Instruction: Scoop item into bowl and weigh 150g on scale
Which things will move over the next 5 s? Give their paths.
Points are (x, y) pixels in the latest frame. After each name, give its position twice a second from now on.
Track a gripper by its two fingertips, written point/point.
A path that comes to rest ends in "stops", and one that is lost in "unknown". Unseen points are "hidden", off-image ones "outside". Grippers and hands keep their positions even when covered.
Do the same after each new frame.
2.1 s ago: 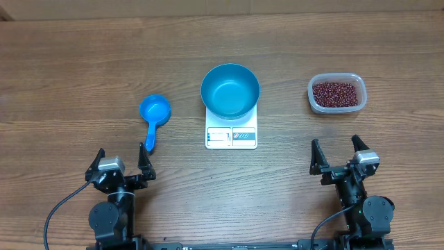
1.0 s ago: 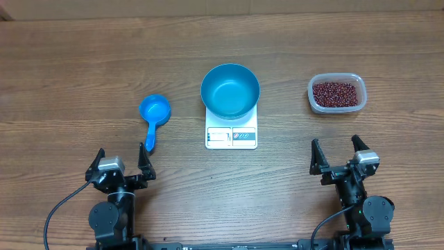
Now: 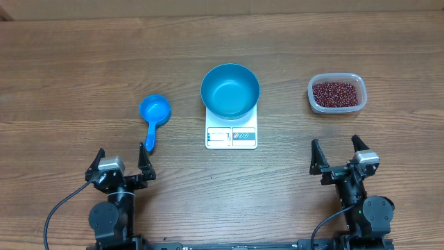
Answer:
robot's left gripper: (104, 150)/(141, 145) (104, 150)/(141, 145) (104, 150)/(142, 145) (98, 150)/(139, 147) (78, 135)/(126, 132) (87, 122)/(129, 119) (106, 124)/(141, 119) (111, 113)/(143, 109) (114, 107)/(146, 102) (122, 103)/(154, 101) (119, 104)/(152, 102)

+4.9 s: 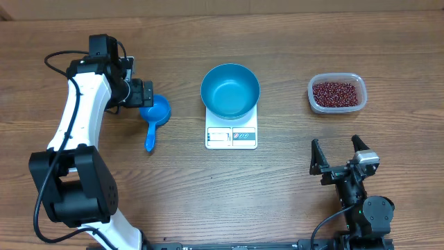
blue measuring scoop: (154, 117) (154, 117) (154, 117) (153, 118) (152, 119) (147, 100) (141, 78) (173, 76) (216, 79) (225, 81) (233, 83)
robot's left gripper: (119, 103)/(151, 101) (124, 111)/(155, 108) (128, 118)/(158, 115) (129, 117)/(156, 114) (139, 116)/(146, 115) (142, 118)/(142, 118) (128, 77)/(128, 77) (141, 74)/(141, 74) (200, 86)/(200, 86) (217, 91)/(218, 91) (220, 93)/(220, 93)

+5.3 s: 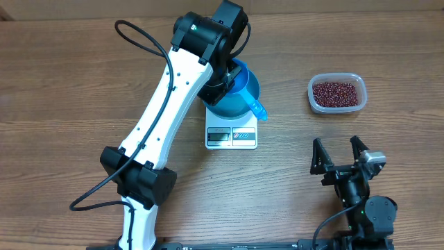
blue measuring scoop: (239, 84) (239, 83) (239, 83) (241, 79) (245, 74) (249, 75) (255, 76) (259, 79) (259, 80) stops
robot's left gripper: (220, 94)/(220, 93) (221, 94)/(221, 94) (220, 95)/(221, 93) (222, 92)/(223, 90) (230, 88)/(230, 87) (233, 88)/(233, 87) (244, 94)/(244, 94) (244, 95)/(245, 94) (244, 96)/(245, 93) (248, 98)/(249, 96) (248, 98)/(249, 96)
robot's right gripper: (317, 140)/(352, 137) (327, 117)/(364, 118) (282, 100)/(303, 96) (277, 94)/(285, 93) (282, 81)/(288, 96) (270, 81)/(279, 98) (273, 79)/(280, 93) (276, 84)/(278, 89) (276, 83)/(277, 87) stops

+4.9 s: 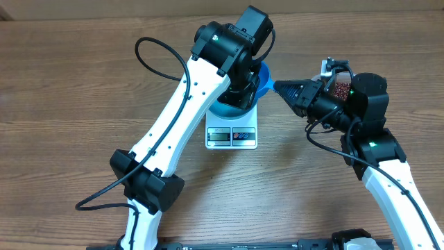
blue measuring scoop: (261, 82) (261, 83) (261, 84) (263, 87) (264, 89) (264, 89) (278, 80) (300, 70) (320, 72) (350, 82) (374, 91)
robot's left gripper: (248, 98)/(249, 96) (248, 98)/(248, 98) (247, 100)/(248, 97) (242, 116)/(255, 80) (210, 104)/(231, 63) (164, 92)/(204, 68) (159, 83)/(201, 74) (197, 89)/(198, 89) (264, 113)/(265, 114) (297, 134)/(298, 134) (284, 134)/(284, 134)
robot's right gripper: (276, 85)/(277, 85) (276, 83)/(278, 86) (277, 85)/(277, 85) (278, 85)/(278, 85) (278, 90)/(278, 90) (277, 93)/(277, 93) (293, 82)/(293, 82) (308, 75)/(308, 75) (332, 90)/(332, 90) (364, 99)/(364, 99) (369, 101)/(369, 101)

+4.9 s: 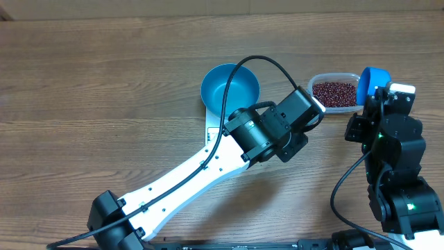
blue measuring scoop: (375, 90) (373, 92) (366, 92) (360, 94) (351, 94) (346, 92) (345, 91) stops
robot's left gripper: (288, 132)/(289, 132) (254, 140)/(254, 140) (237, 151)/(238, 151) (237, 146)/(237, 146) (234, 138)/(234, 139) (236, 136)/(236, 136) (235, 137)/(235, 137) (235, 136)/(235, 136) stops
robot's right gripper: (369, 100)/(369, 100) (368, 101)/(368, 101) (363, 100)/(363, 100) (358, 100)/(358, 100) (348, 98)/(348, 98) (347, 98)/(347, 98) (345, 96)/(345, 96) stops

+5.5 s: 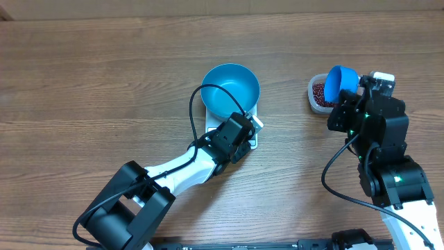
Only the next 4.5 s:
robot's left gripper: (237, 134)/(237, 134) (237, 134)/(237, 134) (234, 133)/(234, 133) (239, 136)/(239, 136) (237, 135)/(238, 135) (237, 135)/(237, 135) (236, 134)/(236, 134) (236, 135)/(236, 135) (231, 134)/(236, 140) (215, 129)/(240, 155)

